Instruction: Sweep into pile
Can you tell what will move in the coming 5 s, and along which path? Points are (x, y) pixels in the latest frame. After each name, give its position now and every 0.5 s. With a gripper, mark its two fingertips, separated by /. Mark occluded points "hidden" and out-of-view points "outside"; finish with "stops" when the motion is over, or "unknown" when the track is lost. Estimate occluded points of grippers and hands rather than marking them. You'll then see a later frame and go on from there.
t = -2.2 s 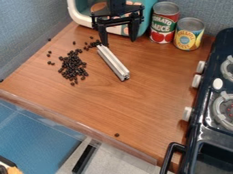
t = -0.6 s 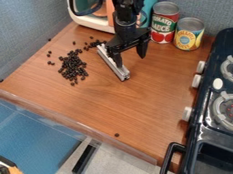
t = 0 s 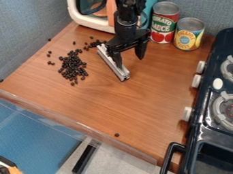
silver aluminium bar: (113, 62) (113, 63) (113, 63) (113, 63) (115, 61) (121, 56) (125, 52) (123, 53) (121, 49) stops
black robot gripper: (120, 68)/(141, 60) (121, 68)/(144, 59) (117, 68)/(140, 60) (114, 70)/(134, 65) (115, 71)/(130, 67) (122, 65)/(133, 61) (126, 61)/(137, 57) (125, 63)/(135, 59) (123, 58)/(133, 54) stops

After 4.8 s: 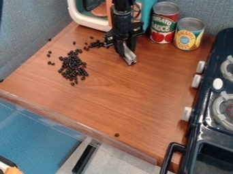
silver aluminium bar: (121, 48) (121, 47) (119, 47) (110, 46) (100, 46) (94, 49) (86, 52) (80, 54) (76, 55) (75, 54) (83, 46)
dark coffee beans: (75, 62) (75, 62) (75, 62) (75, 62) (75, 62) (73, 63) (72, 64) (70, 66) (68, 66) stops
black robot gripper: (122, 57)/(133, 53) (123, 57)/(133, 53) (122, 57)/(132, 52) (113, 56)/(122, 50) (103, 56)/(113, 50) (98, 58)/(107, 51) (91, 61)/(99, 54) (85, 63)/(94, 56) (80, 64)/(90, 57) (80, 63)/(89, 56) (88, 55)/(96, 48)

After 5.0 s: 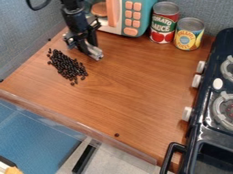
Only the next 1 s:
silver aluminium bar: (83, 46) (99, 47) (116, 52)
black robot gripper: (88, 55)/(96, 48) (104, 56)/(112, 50) (120, 62)/(130, 56)

